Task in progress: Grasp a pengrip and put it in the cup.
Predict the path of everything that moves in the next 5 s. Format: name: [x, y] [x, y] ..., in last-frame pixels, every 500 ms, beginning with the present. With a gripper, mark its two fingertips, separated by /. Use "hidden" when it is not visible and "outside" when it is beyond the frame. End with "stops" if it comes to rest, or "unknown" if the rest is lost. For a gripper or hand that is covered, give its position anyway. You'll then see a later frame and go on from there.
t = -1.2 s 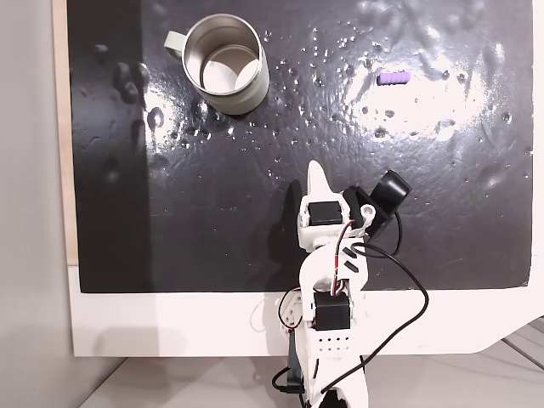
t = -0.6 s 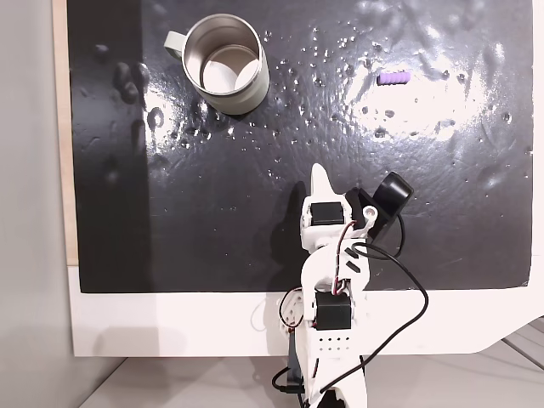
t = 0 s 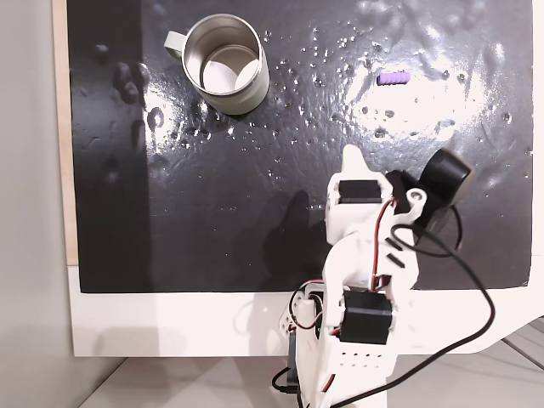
purple pen grip: [394, 78] [394, 78] [394, 78] [394, 78] [394, 88] [395, 101] [425, 79] hidden hidden hidden hidden
gripper: [354, 148]/[354, 146] [396, 112]/[408, 76] [421, 93]/[431, 60] [402, 103]/[407, 75] [397, 102]/[399, 81] [398, 98]/[398, 97] [434, 71]/[435, 70] [412, 55]/[412, 53] [300, 47]/[300, 45] [220, 49]/[220, 48] [199, 52]/[187, 12]

